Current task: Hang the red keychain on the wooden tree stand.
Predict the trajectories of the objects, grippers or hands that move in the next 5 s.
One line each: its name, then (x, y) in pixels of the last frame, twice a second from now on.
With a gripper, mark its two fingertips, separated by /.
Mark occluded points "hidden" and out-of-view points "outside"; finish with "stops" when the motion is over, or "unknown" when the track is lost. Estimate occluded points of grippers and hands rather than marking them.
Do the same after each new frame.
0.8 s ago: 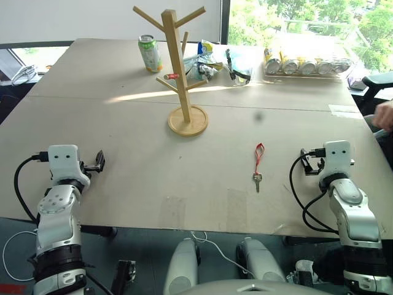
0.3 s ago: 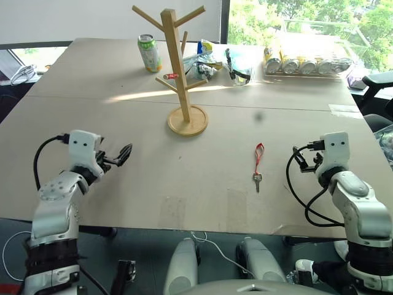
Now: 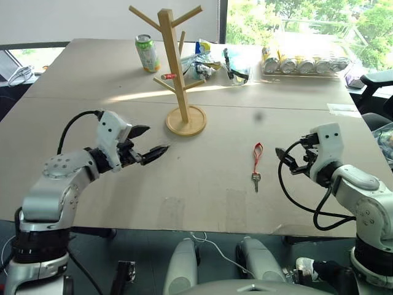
key with red loop keychain: (257, 168) (257, 168) (257, 168) (252, 167) (248, 166) (243, 157) (218, 116) (179, 99) (168, 96) (174, 93) (177, 91)
left gripper: (170, 146)/(150, 127) (200, 157)/(189, 128) (198, 171)/(190, 141) (199, 173)/(192, 141) (200, 174)/(193, 142) (196, 173)/(187, 141) (171, 144)/(147, 119) (127, 118)/(94, 101) (109, 110)/(75, 95) (115, 108)/(81, 92) (119, 108)/(85, 90)
right gripper: (276, 148)/(305, 139) (249, 163)/(273, 152) (243, 165)/(268, 158) (243, 165)/(261, 159) (243, 164)/(253, 160) (244, 156)/(247, 154) (223, 119)/(225, 115) (186, 100)/(189, 96) (174, 95)/(177, 91) (179, 91)/(182, 88) (183, 90)/(185, 86)

